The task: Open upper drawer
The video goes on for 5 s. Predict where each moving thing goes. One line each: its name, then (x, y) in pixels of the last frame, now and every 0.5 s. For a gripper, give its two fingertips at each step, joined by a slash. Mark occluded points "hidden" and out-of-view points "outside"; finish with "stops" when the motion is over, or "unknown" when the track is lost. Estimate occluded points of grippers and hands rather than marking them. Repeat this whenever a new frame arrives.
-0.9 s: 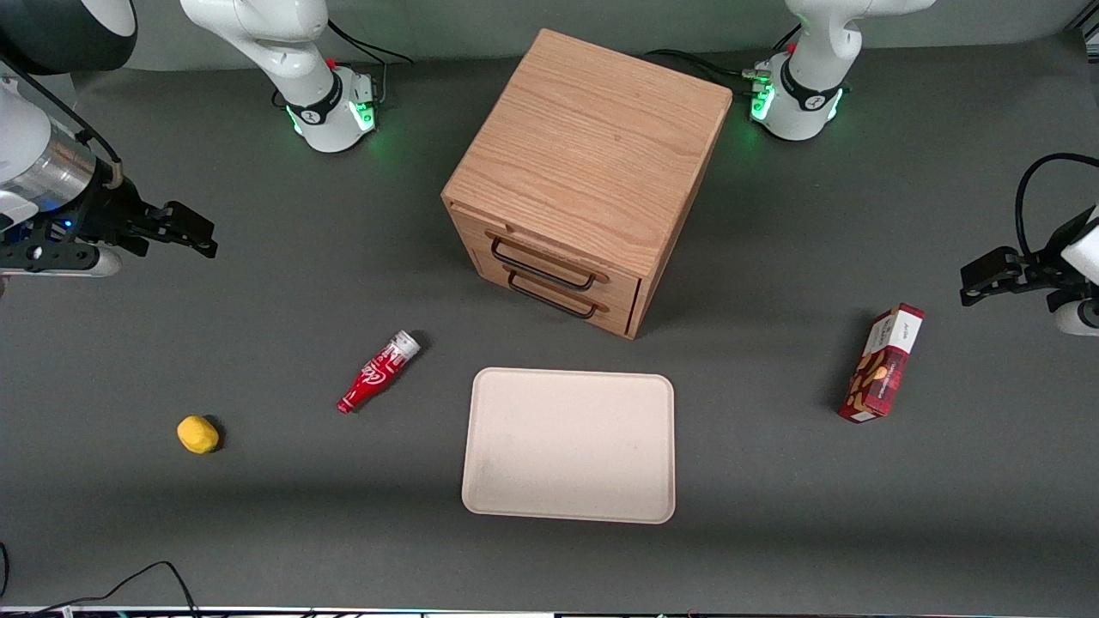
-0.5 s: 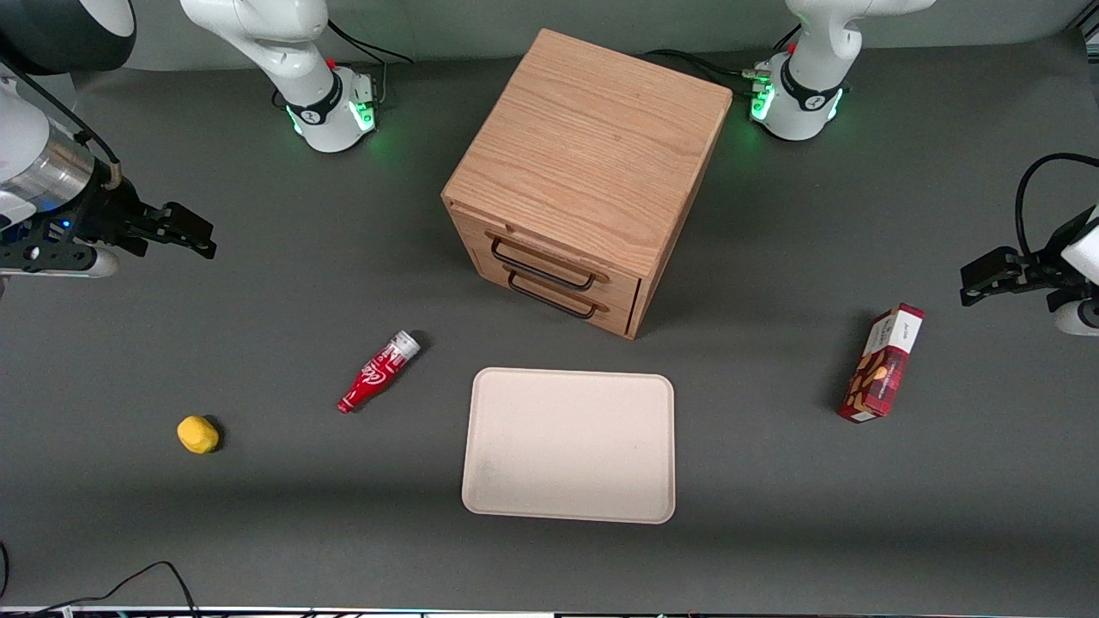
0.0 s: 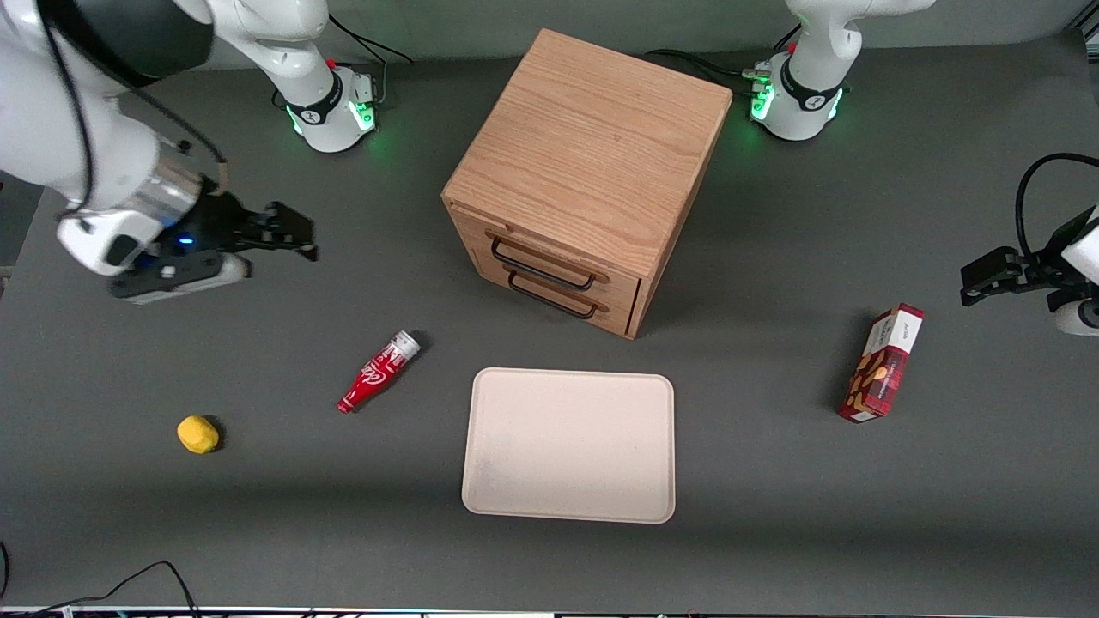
wooden upper drawer with black handle: (577, 184) (577, 184) (577, 184) (577, 184) (575, 188) (567, 206) (554, 232) (540, 261) (526, 290) (517, 309) (512, 317)
gripper: (254, 271)/(315, 255) (431, 272)/(482, 234) (484, 281)/(521, 233) (506, 309)/(539, 263) (509, 316)/(541, 270) (495, 335)/(526, 289) (477, 360)/(507, 313) (447, 397)/(480, 349) (419, 427)/(454, 380) (408, 444)/(444, 396) (399, 454)/(438, 406)

